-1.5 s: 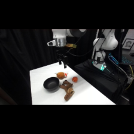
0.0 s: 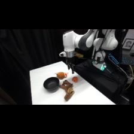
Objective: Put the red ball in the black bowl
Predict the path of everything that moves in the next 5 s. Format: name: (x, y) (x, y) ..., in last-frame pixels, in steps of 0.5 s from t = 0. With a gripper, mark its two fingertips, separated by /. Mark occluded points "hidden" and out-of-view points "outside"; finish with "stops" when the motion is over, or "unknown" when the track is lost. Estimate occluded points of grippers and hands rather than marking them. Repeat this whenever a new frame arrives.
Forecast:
red ball: (75, 79) (75, 79) (75, 79) (75, 79) (75, 80) (75, 80) (75, 77) (73, 73) (67, 68) (59, 66) (52, 68)
gripper: (69, 69)/(73, 73) (71, 71)/(75, 76) (72, 74)/(75, 78) (73, 76)/(77, 80) (74, 77)/(77, 81) (75, 79)/(75, 80) (75, 78)/(76, 78) (73, 72)/(74, 73) (68, 68)/(68, 68) (59, 66)/(59, 66) (52, 68)/(53, 68)

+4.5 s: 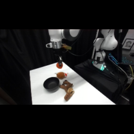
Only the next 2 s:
red ball: (59, 66) (53, 68) (49, 72) (50, 77) (50, 80)
gripper: (60, 66)/(60, 66) (53, 68)/(53, 68) (50, 72)/(50, 73) (51, 77)/(51, 77) (51, 79)/(51, 80)

